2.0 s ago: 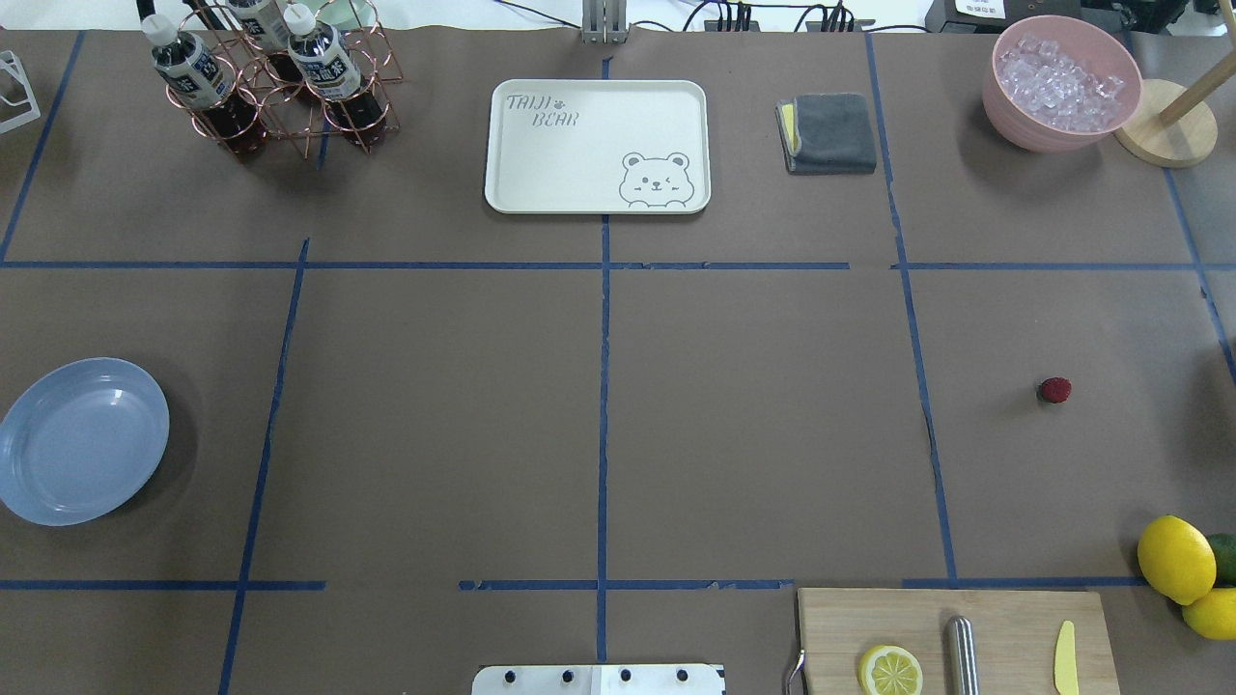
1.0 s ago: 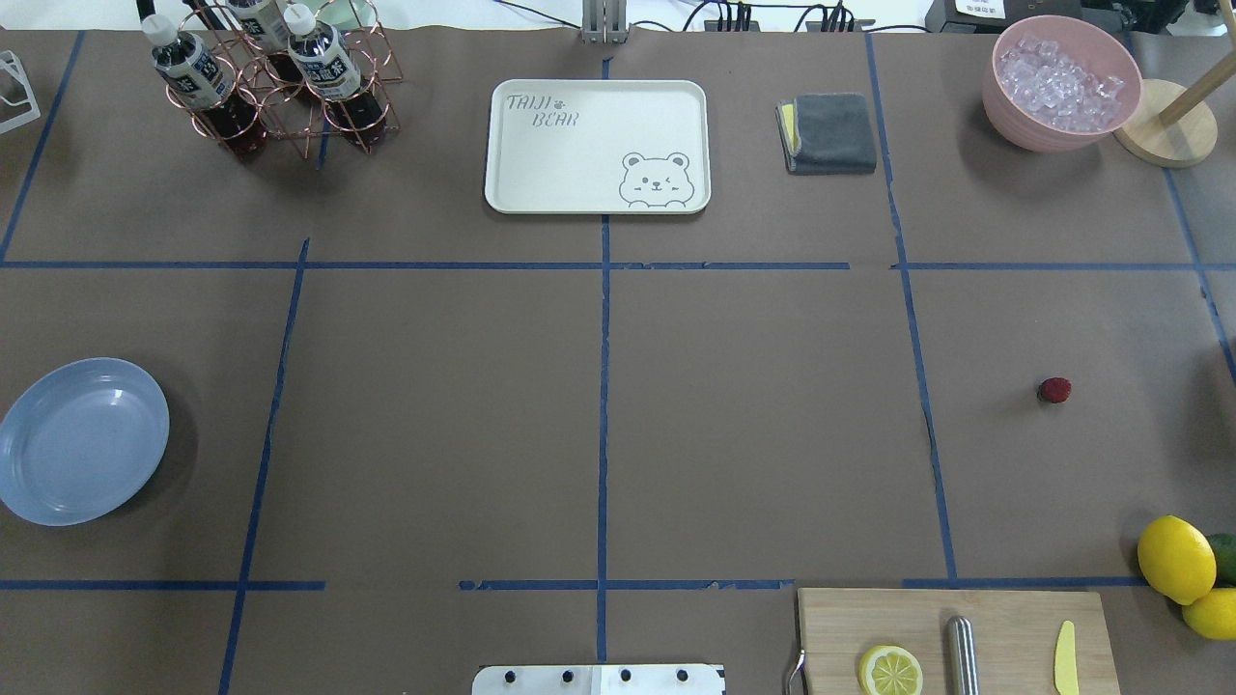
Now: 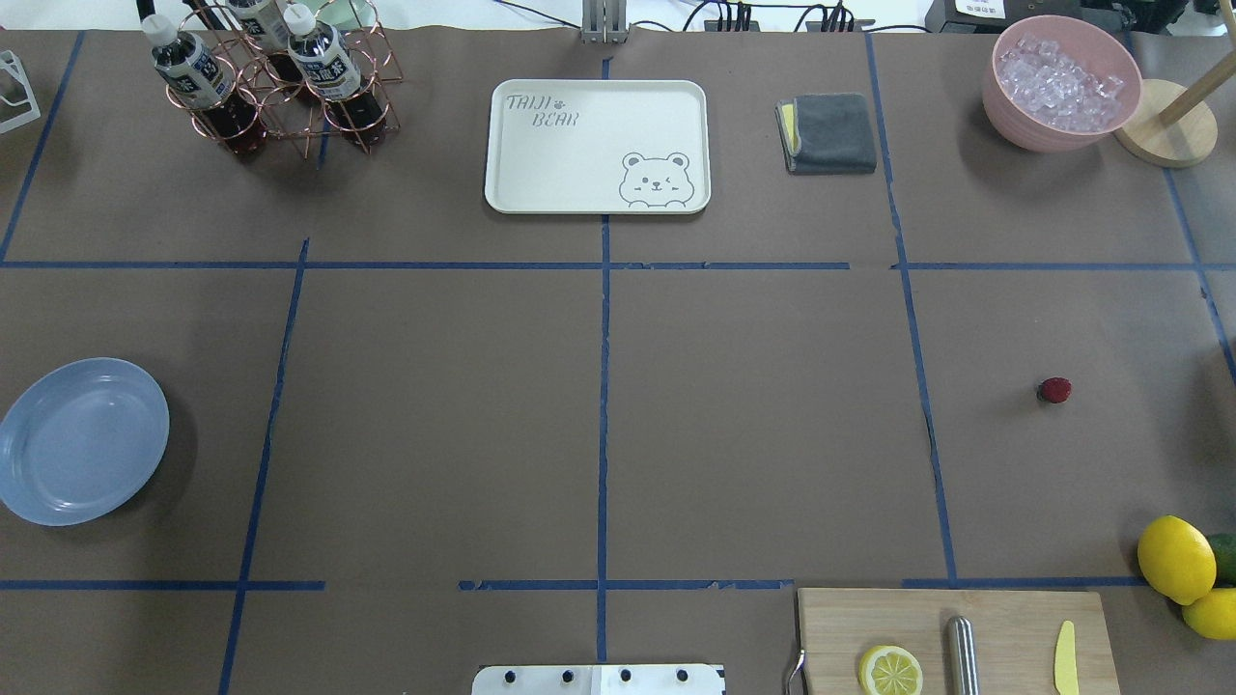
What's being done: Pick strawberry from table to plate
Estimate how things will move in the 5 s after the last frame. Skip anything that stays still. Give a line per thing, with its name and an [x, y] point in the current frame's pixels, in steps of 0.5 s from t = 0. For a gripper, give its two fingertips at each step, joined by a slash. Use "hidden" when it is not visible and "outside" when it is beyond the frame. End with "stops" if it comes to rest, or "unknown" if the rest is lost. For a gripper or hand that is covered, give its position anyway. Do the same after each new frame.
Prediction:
blue plate: [81, 440] [81, 440] [81, 440] [81, 440] [81, 440] [112, 437] [144, 433] [324, 396] [519, 379] [587, 392] [596, 402]
robot's left gripper: outside outside outside outside outside/[15, 438] [15, 437]/[21, 440] [68, 417]/[71, 418] [239, 390]/[241, 391] [459, 374]/[462, 374] [515, 393]/[518, 393] [517, 400]/[520, 400]

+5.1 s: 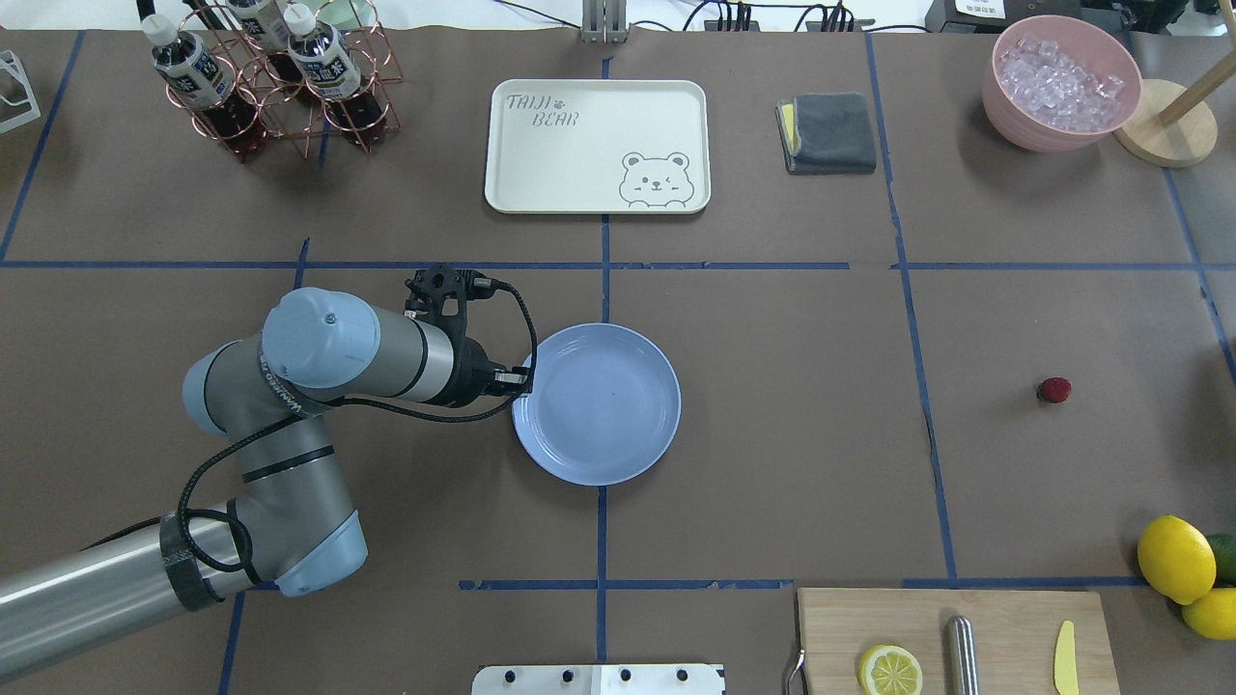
robot's left gripper: [518, 401]/[521, 401] [522, 406]/[527, 407] [471, 373]/[521, 381] [256, 223]/[320, 258] outside outside outside outside stops
robot's right gripper: outside outside outside outside [1194, 256]/outside [1142, 288]/[1199, 268] [1117, 319]/[1182, 299] [1054, 375]/[1119, 355] [1030, 389]/[1092, 369] [1023, 386]/[1071, 369] [1028, 390]/[1069, 376]

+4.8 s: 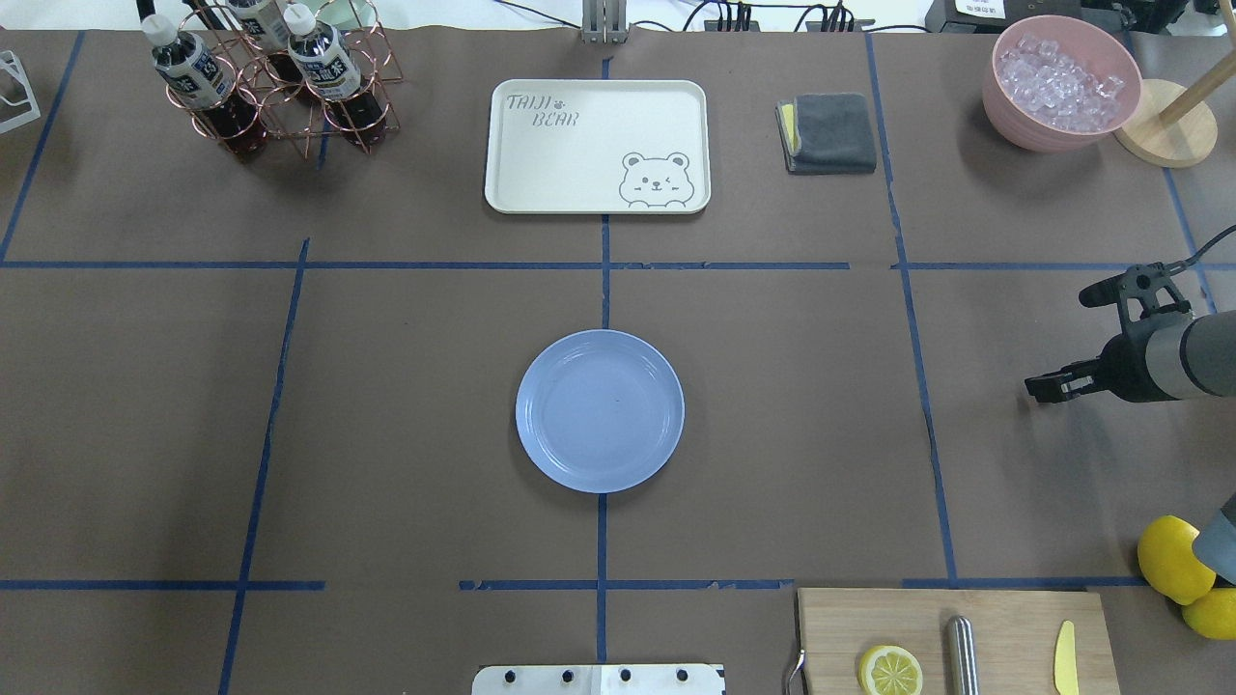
robot's right gripper: [1026, 388]/[1069, 373] [1029, 393]/[1063, 381] [979, 382]/[1000, 374] [778, 352]/[802, 348] [612, 366]/[638, 366] [571, 391]/[596, 392] [575, 400]/[600, 400] [578, 401]/[603, 401] [581, 402]/[606, 402] [570, 399]/[611, 399] [585, 360]/[660, 359]

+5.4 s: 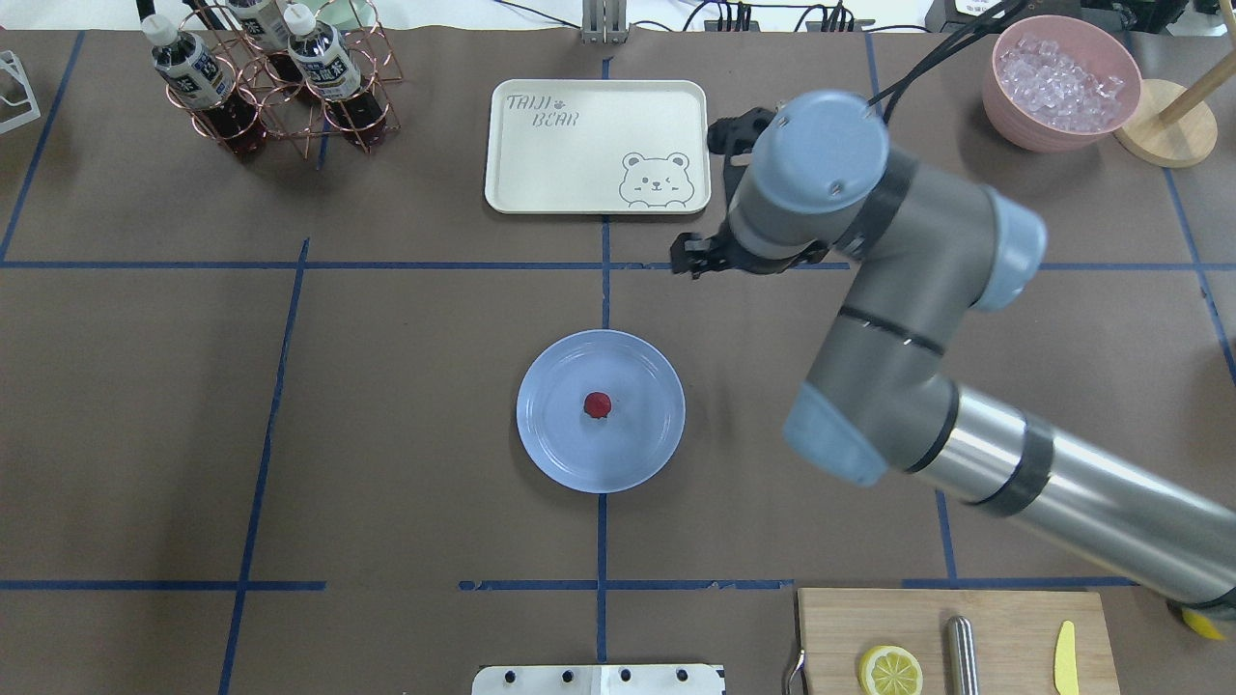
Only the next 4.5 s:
robot's right gripper: [698, 272]/[775, 266] [992, 173]/[1069, 152] outside outside outside outside outside stops

